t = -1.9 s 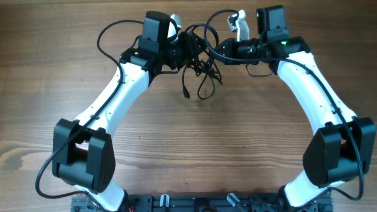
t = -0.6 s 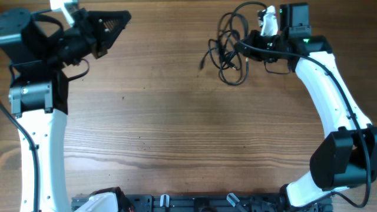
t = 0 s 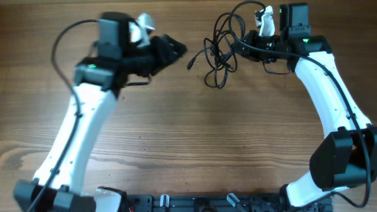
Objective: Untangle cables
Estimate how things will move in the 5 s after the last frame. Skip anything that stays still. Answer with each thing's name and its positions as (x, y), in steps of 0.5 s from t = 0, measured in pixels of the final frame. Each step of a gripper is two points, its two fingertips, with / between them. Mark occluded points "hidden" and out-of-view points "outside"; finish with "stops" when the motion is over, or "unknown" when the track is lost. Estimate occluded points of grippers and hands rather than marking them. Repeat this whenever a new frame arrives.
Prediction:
thick black cable: (220, 51) (221, 52) (221, 53) (221, 54) (213, 58) (176, 66) (210, 64) (199, 59) (179, 62) (181, 61) (182, 60)
thin black cable: (219, 58) (219, 60) (218, 62) (218, 65) (211, 68) (176, 72) (203, 73) (194, 68) (176, 72) stops
thin black cable: (219, 61) (218, 63) (217, 66) (216, 68) (208, 71) (174, 76) (200, 77) (193, 73) (173, 76) stops
robot's left gripper: (174, 57)/(187, 49) (205, 55)/(213, 50) (206, 47)/(206, 47) (187, 54)/(187, 54) (185, 58)/(185, 58) (184, 51)/(184, 51) (194, 46)/(194, 46) (182, 33)/(182, 33) (162, 50)/(162, 50) (163, 57)/(163, 57) (180, 50)/(180, 50)
robot's right gripper: (232, 47)/(233, 48) (232, 49)/(233, 49) (232, 50)/(233, 50) (245, 59)/(246, 59) (253, 56)/(254, 56) (250, 51)/(259, 54) (228, 54)/(237, 55) (219, 58)/(229, 60) (210, 63)/(223, 67) (191, 70)/(207, 65) (187, 68)/(200, 59)

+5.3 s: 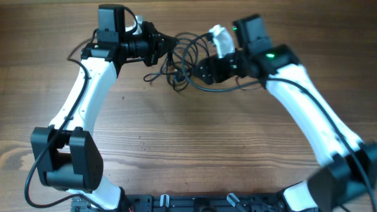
thick black cable: (183, 59) (185, 66) (188, 74) (188, 77) (186, 77) (184, 74) (183, 74) (182, 73) (187, 79) (190, 82) (202, 75)
thin black cable: (176, 69) (180, 73) (184, 76) (186, 78) (185, 77) (183, 75) (183, 75) (181, 75) (186, 80) (189, 82) (198, 82)
thin black cable: (171, 74) (177, 76) (183, 79) (185, 80) (183, 80) (181, 77) (181, 77) (181, 77) (185, 82) (188, 84) (195, 84)
robot's left gripper: (178, 41)/(178, 41) (181, 42)/(181, 41) (192, 70)/(192, 70) (190, 74)/(190, 74) (189, 76)/(196, 75) (172, 50)/(186, 51) (173, 46)/(180, 49) (165, 52)/(173, 56) (172, 62)/(178, 65) (178, 63)/(179, 64) (197, 47)/(197, 48)
robot's right gripper: (194, 72)/(210, 65) (208, 54)/(226, 46) (206, 56)/(224, 52) (206, 56)/(224, 52) (206, 57)/(224, 53) (206, 57)/(224, 53) (206, 58)/(224, 54) (207, 59)/(225, 55) (207, 59)/(225, 56) (207, 59)/(226, 55) (207, 54)/(224, 51)

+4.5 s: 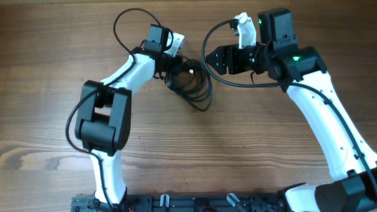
thick black cable: (190, 82) (202, 75) (208, 72) (210, 72) (207, 74) (203, 76) (195, 82) (187, 87) (188, 87) stops
thin black cable: (189, 82) (198, 82) (203, 82) (205, 83) (201, 86) (195, 87) (188, 88) (183, 89) stops
thin black cable: (188, 84) (195, 84) (199, 85) (201, 87) (197, 89) (192, 89) (186, 90) (180, 91) stops
robot's left gripper: (178, 63)/(179, 64) (197, 47)/(197, 48) (200, 46)/(200, 46) (196, 49)/(196, 49) (173, 52)/(174, 52) (188, 47)/(189, 47) (173, 62)/(185, 58) (166, 57)/(178, 55) (172, 64)/(181, 65) (174, 71)/(180, 72) (177, 68)/(181, 69)
robot's right gripper: (207, 59)/(226, 55) (207, 54)/(224, 51) (209, 69)/(224, 58) (213, 59)/(214, 58) (250, 63)/(251, 64) (227, 59)/(244, 58) (212, 61)/(228, 59) stops

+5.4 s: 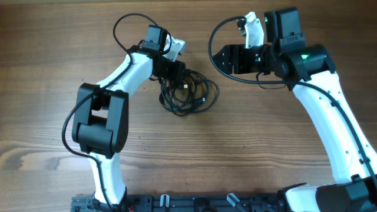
thick black cable: (188, 91) (188, 91) (186, 85) (185, 76) (185, 53) (180, 36) (172, 32) (166, 32) (161, 32) (157, 36) (168, 29)
thin black cable: (184, 93) (183, 93) (181, 90) (179, 85) (175, 71) (177, 67) (178, 70) (179, 73) (180, 78) (181, 79) (184, 75)
thin black cable: (181, 95) (180, 95) (179, 92) (176, 88) (172, 73) (172, 70) (173, 74) (173, 78) (173, 83) (174, 84) (176, 81)
robot's left gripper: (176, 71)/(186, 74) (174, 73)/(178, 75) (177, 72)/(181, 74) (178, 68)/(178, 68) (171, 25)/(171, 25) outside outside outside outside (94, 4)/(94, 4) (110, 29)/(110, 28)
robot's right gripper: (214, 60)/(232, 58) (214, 60)/(232, 58) (214, 60)/(232, 59) (214, 60)/(232, 59) (214, 60)/(232, 59) (210, 55)/(227, 53) (192, 59)/(210, 52) (177, 54)/(190, 45) (172, 61)/(185, 49) (172, 65)/(172, 65) (196, 44)/(196, 44)

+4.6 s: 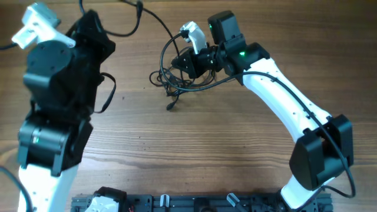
thick black cable: (157, 37) (171, 27) (184, 22) (190, 22) (223, 25) (279, 24) (322, 25) (350, 29) (341, 38) (344, 42) (347, 43)
thin black cable: (181, 78) (184, 74) (192, 77) (196, 81) (200, 84) (204, 87) stops
thin black cable: (174, 84) (177, 81) (184, 84) (188, 88) (194, 91) (199, 93) stops
robot's left gripper: (93, 12)/(93, 12) (110, 30)/(110, 30) (111, 34)/(111, 34) (131, 34)/(131, 34) (129, 46)/(158, 35) (132, 55)/(161, 44) (132, 56)/(161, 45) (131, 56)/(161, 45) (131, 56)/(161, 45) (132, 56)/(161, 45) (145, 57)/(172, 51)
robot's right gripper: (176, 63)/(176, 63) (199, 42)/(199, 42) (226, 43)/(226, 43) (215, 39)/(215, 39) outside outside outside outside (347, 30)/(351, 35) (359, 17)/(376, 40) outside/(367, 11)

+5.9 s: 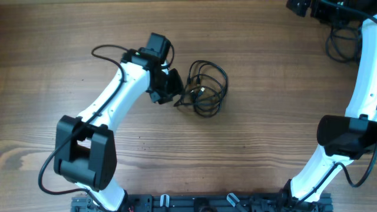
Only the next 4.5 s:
thin black cable: (204, 88) (204, 88) (204, 88) (207, 90) (181, 61) (167, 62) (167, 57) (169, 53) (172, 52) (164, 46)
thin black cable: (200, 94) (200, 94) (200, 94) (203, 94) (178, 68) (166, 76) (171, 77) (173, 73) (175, 72) (165, 65)
robot's left gripper: (174, 99)/(185, 93) (183, 101)/(187, 97) (178, 107)/(187, 96) (179, 99)/(179, 98) (165, 35)/(166, 35) (142, 27)/(142, 27) (134, 16)/(134, 16) (125, 14)/(125, 13) (125, 13)/(125, 13) (127, 3)/(127, 3)
robot's right gripper: (287, 4)/(312, 13) (287, 5)/(312, 13) (286, 7)/(310, 15) (286, 7)/(310, 15) (271, 4)/(296, 9) (223, 17)/(246, 15) (191, 35)/(216, 31) (173, 52)/(197, 52) (173, 47)/(192, 46) (175, 54)/(192, 50)

